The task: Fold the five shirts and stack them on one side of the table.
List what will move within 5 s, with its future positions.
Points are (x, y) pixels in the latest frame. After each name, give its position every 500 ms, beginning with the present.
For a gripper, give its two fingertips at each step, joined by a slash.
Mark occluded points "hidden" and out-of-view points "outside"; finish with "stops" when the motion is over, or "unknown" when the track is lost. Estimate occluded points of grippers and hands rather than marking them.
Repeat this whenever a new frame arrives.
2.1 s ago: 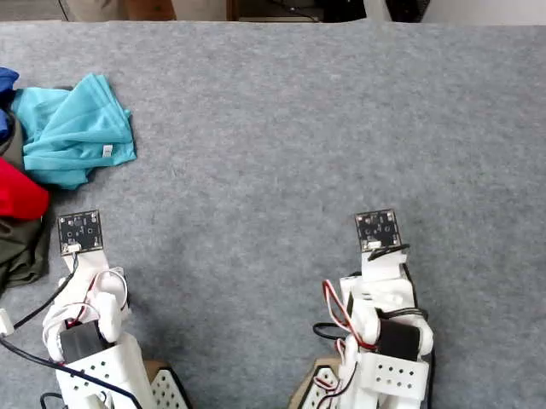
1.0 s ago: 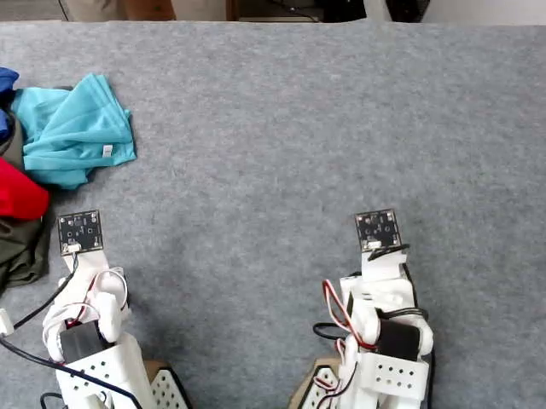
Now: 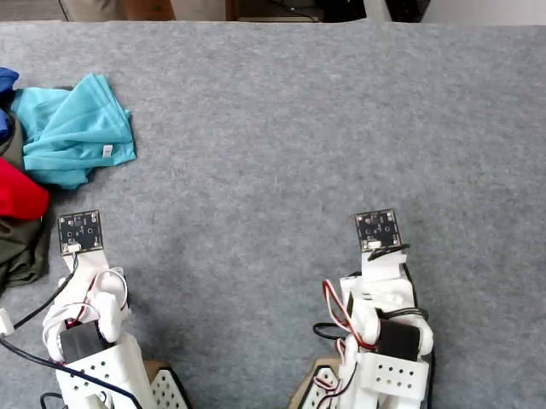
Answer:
left gripper: (94, 258)/(102, 257) (94, 258)/(102, 257) (94, 258)/(102, 257) (94, 258)/(102, 257) (94, 258)/(102, 257) (86, 260)/(94, 258) (45, 259)/(53, 255) (2, 236)/(10, 230) outside outside outside

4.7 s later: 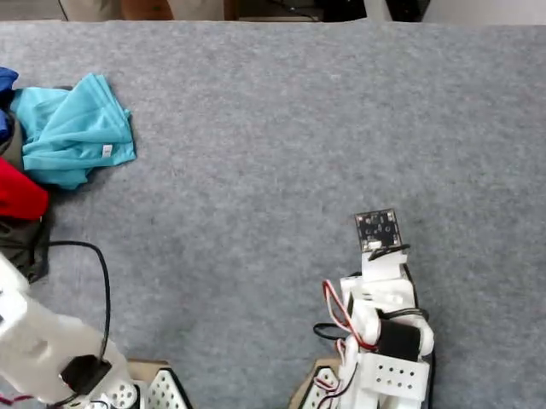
red t-shirt with gray print: (15, 192) (17, 185) (41, 188) (80, 200) (87, 203) stops
left gripper: outside outside (62, 153)/(69, 151) (147, 174)/(164, 173) (49, 191)/(75, 177) (14, 239)/(34, 226) (33, 231)/(56, 217) (151, 253)/(174, 257) (112, 251)/(134, 249) (29, 241)/(49, 225) (21, 225)/(34, 215)
right gripper: (368, 254)/(375, 253) (368, 254)/(375, 253) (368, 254)/(375, 253) (368, 254)/(375, 253) (368, 254)/(375, 253) (355, 236)/(363, 235) (358, 205)/(366, 203) (369, 183)/(376, 182) (339, 166)/(346, 164) (298, 148)/(307, 145) (289, 146)/(298, 143)

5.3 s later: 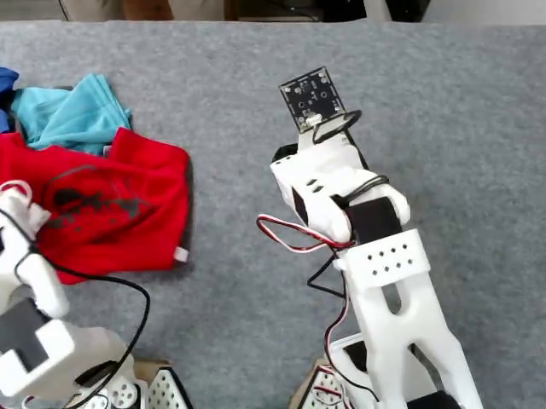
red t-shirt with gray print: (94, 205) (134, 218) (149, 230) (146, 235) (151, 234) (177, 225) (214, 220) (224, 222) (241, 219) (270, 214) (299, 209)
left gripper: (28, 215)/(36, 210) (139, 246)/(147, 246) (157, 274)/(181, 273) (93, 276)/(124, 263) (39, 283)/(67, 261) (26, 285)/(53, 263) (36, 281)/(65, 261) (45, 278)/(75, 259) (48, 279)/(78, 260) (57, 278)/(85, 261) (65, 278)/(93, 262)
right gripper: (288, 147)/(297, 144) (306, 146)/(318, 141) (251, 145)/(271, 137) (188, 173)/(203, 166) (188, 192)/(197, 187) (257, 176)/(266, 173) (356, 202)/(369, 200) (367, 214)/(388, 215) (358, 205)/(377, 208) (375, 202)/(389, 204) (392, 199)/(400, 201)

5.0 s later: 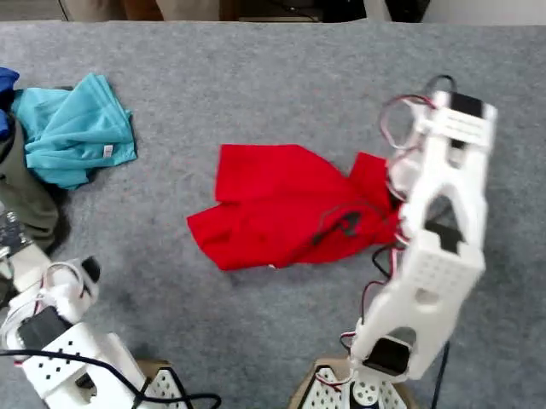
red t-shirt with gray print: (299, 209) (320, 217) (342, 224) (355, 229) (355, 229) (355, 229) (355, 229) (355, 229) (354, 229) (353, 230) (351, 233)
left gripper: (65, 278)/(93, 262) (123, 258)/(150, 246) (180, 238)/(207, 230) (217, 218)/(241, 212) (228, 215)/(251, 209) (236, 217)/(257, 213) (242, 221)/(262, 215) (247, 220)/(262, 214) (241, 220)/(249, 217) (229, 223)/(237, 221) (216, 222)/(224, 220)
right gripper: (392, 199)/(400, 201) (421, 202)/(432, 206) (451, 204)/(464, 211) (468, 205)/(484, 214) (470, 207)/(485, 215) (468, 209)/(484, 217) (468, 209)/(484, 217) (464, 206)/(480, 214) (427, 184)/(444, 191) (332, 145)/(349, 148) (300, 160)/(311, 160)

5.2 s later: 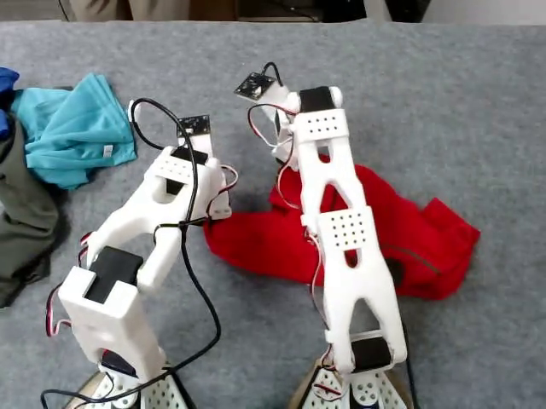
red t-shirt with gray print: (350, 233) (350, 232) (344, 216) (326, 186) (310, 199) (283, 241) (282, 243) (377, 240) (433, 252) (390, 247) (341, 237)
left gripper: (211, 222)/(218, 219) (211, 222)/(218, 219) (188, 207)/(196, 204) (138, 173)/(145, 169) (84, 143)/(90, 137) outside (0, 153)/(5, 148) (3, 146)/(12, 149) (72, 152)/(97, 154) (104, 163)/(134, 158) (104, 168)/(131, 161)
right gripper: (288, 166)/(296, 164) (295, 162)/(302, 160) (312, 128)/(320, 125) (368, 80)/(378, 74) (496, 136)/(514, 131) (526, 189)/(536, 185) outside outside (536, 107)/(544, 100) (447, 87)/(460, 80) (390, 96)/(405, 88)

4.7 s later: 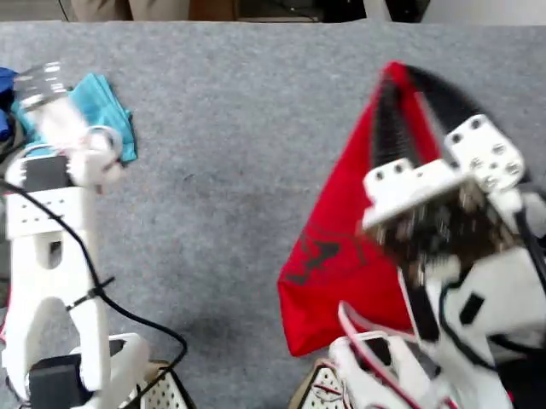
red t-shirt with gray print: (363, 240) (326, 234) (340, 259) (346, 270) (347, 271) (348, 272) (349, 273) (349, 273) (349, 273) (346, 269) (345, 237)
left gripper: (96, 164)/(123, 158) (109, 170)/(136, 163) (198, 207)/(223, 202) (242, 229)/(267, 227) (257, 241)/(280, 241) (271, 253)/(294, 255) (284, 257)/(307, 260) (286, 257)/(309, 260) (294, 260)/(303, 262) (273, 222)/(282, 222) (254, 152)/(263, 149)
right gripper: (388, 74)/(404, 66) (391, 110)/(406, 103) (441, 171)/(451, 166) (462, 202)/(470, 197) (463, 212)/(472, 208) (465, 223)/(473, 219) (466, 228)/(473, 223) (466, 228)/(473, 224) (463, 232)/(471, 228) (462, 224)/(469, 220) (459, 159)/(468, 155)

